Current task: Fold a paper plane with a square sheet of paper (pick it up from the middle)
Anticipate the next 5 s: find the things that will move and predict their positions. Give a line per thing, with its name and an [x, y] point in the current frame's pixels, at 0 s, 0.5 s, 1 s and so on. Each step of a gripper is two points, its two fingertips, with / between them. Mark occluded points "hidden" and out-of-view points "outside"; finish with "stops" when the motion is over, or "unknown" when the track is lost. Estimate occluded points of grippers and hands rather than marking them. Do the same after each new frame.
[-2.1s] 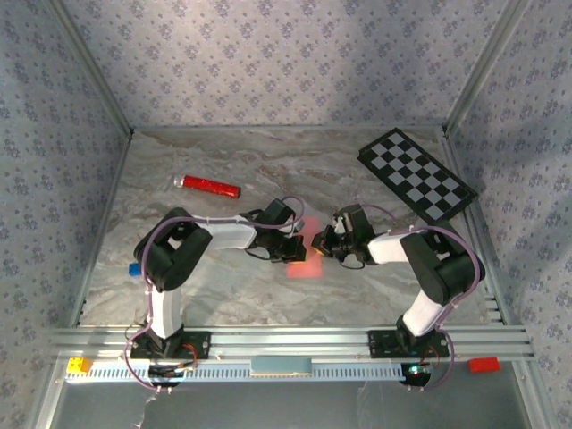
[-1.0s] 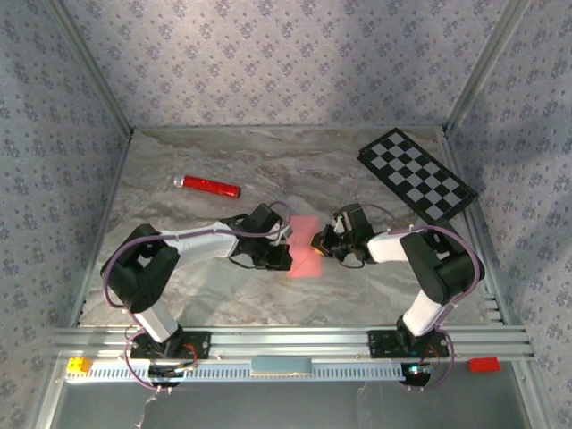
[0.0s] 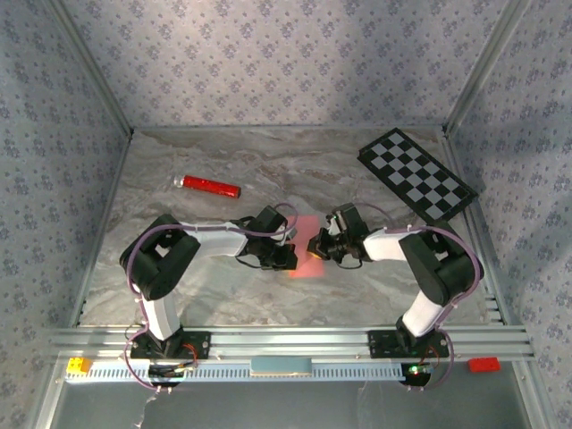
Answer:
pink sheet of paper: [306, 247] [304, 246] [303, 246] [303, 246] [303, 245] [303, 242] [303, 245] [302, 245] [302, 245] [307, 242] [322, 235]
robot's left gripper: [295, 269]/[295, 269] [294, 267]/[294, 267] [297, 242]/[300, 242] [292, 253]/[293, 253] [293, 253]/[294, 253] [294, 253]/[294, 253] [294, 253]/[294, 253] [294, 253]/[294, 253] [293, 253]/[294, 253] [290, 250]/[295, 250] [265, 233]/[276, 232]
robot's right gripper: [308, 250]/[308, 250] [323, 232]/[323, 233] [319, 252]/[325, 255] [311, 265]/[319, 269] [306, 264]/[314, 268] [302, 247]/[311, 253] [305, 241]/[313, 247] [308, 240]/[314, 245] [310, 241]/[312, 243] [313, 241]/[314, 242] [326, 227]/[326, 227]

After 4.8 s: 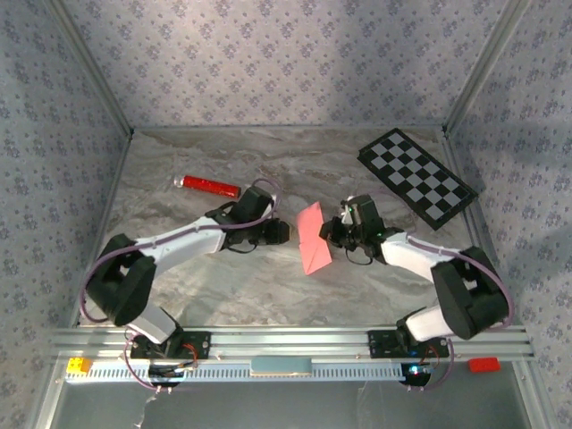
pink sheet of paper: [314, 238] [333, 230] [321, 235] [308, 241] [299, 245] stops
robot's left gripper: [280, 236]/[287, 235] [243, 228]/[261, 226] [223, 233]/[244, 225] [205, 234]/[228, 222] [207, 237]/[229, 226] [242, 239]/[256, 233] [264, 242]/[275, 237] [277, 247]/[286, 243] [280, 248]/[288, 244] stops
robot's right gripper: [320, 233]/[320, 233] [336, 224]/[336, 224] [347, 222]/[348, 222] [311, 235]/[314, 234] [273, 242]/[289, 239] [306, 238]/[309, 240] [309, 245]/[310, 246] stops

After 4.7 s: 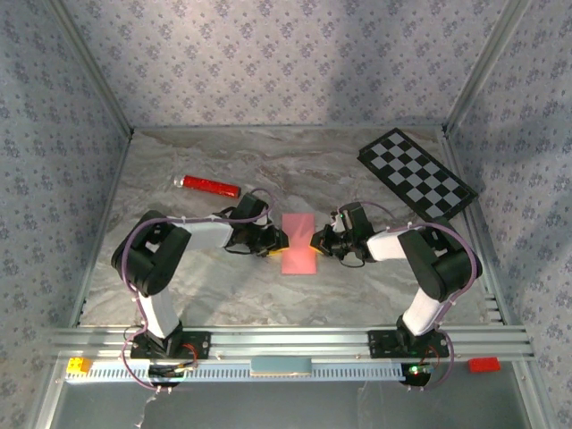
robot's right gripper: [310, 245]/[310, 245] [310, 245]/[310, 245] [310, 245]/[310, 245] [310, 245]/[310, 245] [310, 245]/[310, 245] [310, 245]/[310, 245] [310, 245]/[310, 245] [310, 245]/[310, 245] [310, 244]/[310, 245] [310, 237]/[319, 243] [284, 267]/[294, 256]

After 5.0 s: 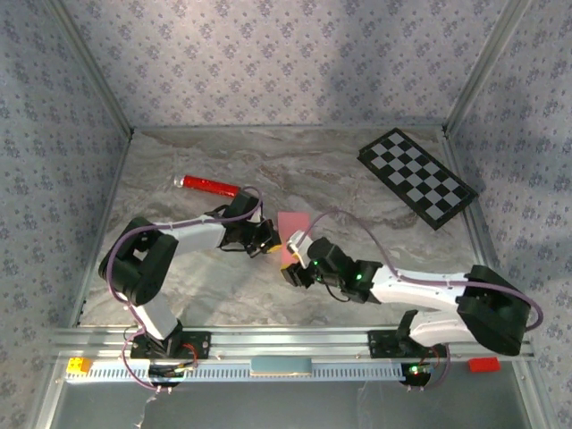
pink sheet of paper: [295, 242] [294, 242] [294, 242] [291, 242] [290, 243] [285, 250] [283, 256] stops
robot's left gripper: [281, 246]/[281, 246] [280, 245]/[280, 245] [280, 246]/[280, 246] [275, 247]/[279, 244] [257, 235]/[265, 229] [265, 225]/[268, 222] [284, 234]/[286, 234] [284, 239]/[284, 239] stops
robot's right gripper: [284, 267]/[294, 256] [282, 273]/[292, 260] [285, 266]/[289, 261] [287, 263]/[287, 263] [285, 258]/[285, 258] [278, 271]/[278, 271] [278, 275]/[278, 275] [282, 271]/[282, 271] [289, 265]/[289, 265] stops

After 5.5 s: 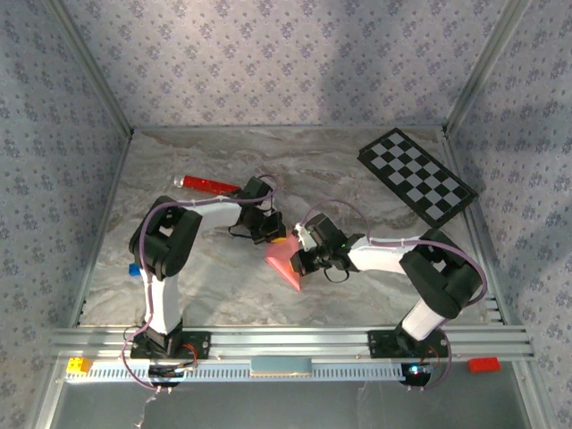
robot's left gripper: [285, 239]/[285, 239] [285, 239]/[285, 239] [285, 239]/[285, 239] [285, 239]/[285, 239] [285, 239]/[285, 239] [285, 239]/[285, 239] [283, 239]/[285, 238] [277, 229]/[278, 229] [277, 251]/[277, 251] [283, 254]/[283, 254] [285, 257]/[285, 257]

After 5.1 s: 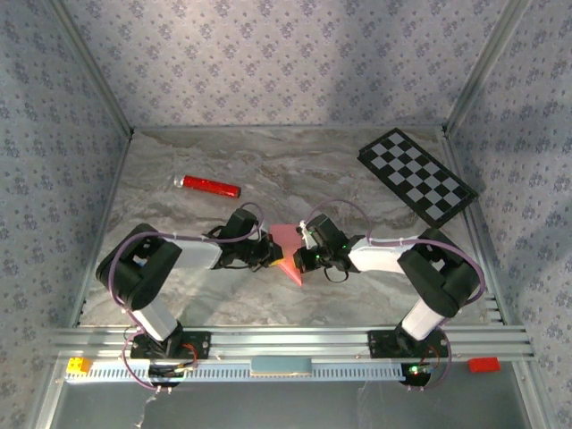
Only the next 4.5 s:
robot's right gripper: [296, 260]/[296, 260] [296, 260]/[296, 260] [298, 251]/[307, 249] [286, 271]/[287, 271] [285, 274]/[285, 274] [287, 276]/[287, 276] [289, 278]/[290, 278] [297, 285]/[298, 285] [291, 268]/[292, 268] [292, 273]/[292, 273]

